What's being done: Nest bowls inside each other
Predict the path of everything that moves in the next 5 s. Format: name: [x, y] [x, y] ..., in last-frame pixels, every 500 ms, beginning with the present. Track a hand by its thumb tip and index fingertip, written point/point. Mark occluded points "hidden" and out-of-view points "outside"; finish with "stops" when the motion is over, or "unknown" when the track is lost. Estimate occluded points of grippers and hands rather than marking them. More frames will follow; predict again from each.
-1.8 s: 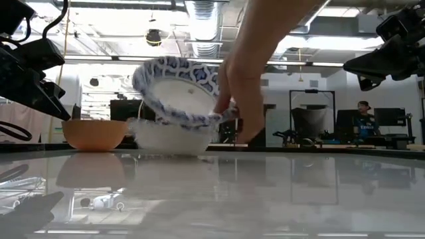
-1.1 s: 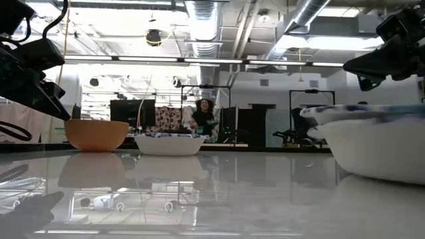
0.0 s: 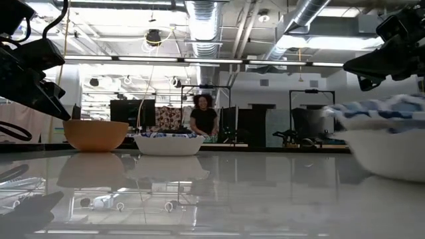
blue-patterned paper bowl: [386, 121] [393, 85] [391, 106] [399, 123] [413, 129] [358, 54] [263, 82] [296, 134] [310, 144] stops
blue-patterned paper bowl: [388, 152] [397, 151] [394, 151] [403, 149] [415, 144] [417, 141] stops
pink bowl: hidden hidden hidden hidden hidden hidden hidden hidden [242, 84] [277, 120] [294, 138]
hand on the right: outside outside outside outside outside [372, 1]/[363, 9] [310, 66]/[296, 80] outside [287, 50]/[269, 119] outside outside

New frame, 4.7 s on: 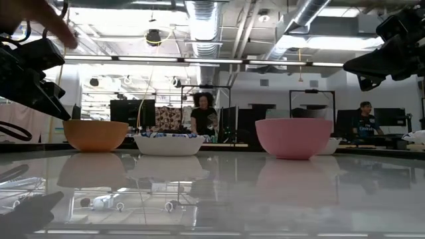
teal bowl: hidden [81, 2] [157, 63] [233, 123] [248, 135] stops
coral red bowl: hidden hidden hidden hidden hidden hidden hidden [315, 15] [388, 105] stops
hand on the left: [73, 45]/[8, 32] outside outside outside outside outside outside [116, 13]/[90, 3] outside outside outside
hand on the right: outside outside outside [274, 39]/[313, 126] outside outside outside [375, 27]/[355, 63] outside outside outside

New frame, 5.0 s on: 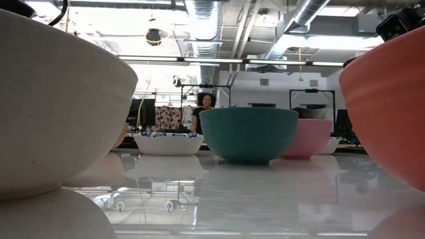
hand on the right: outside [303, 133]/[294, 117] [284, 72]/[311, 64] [207, 27]/[252, 29] outside outside outside outside outside outside outside

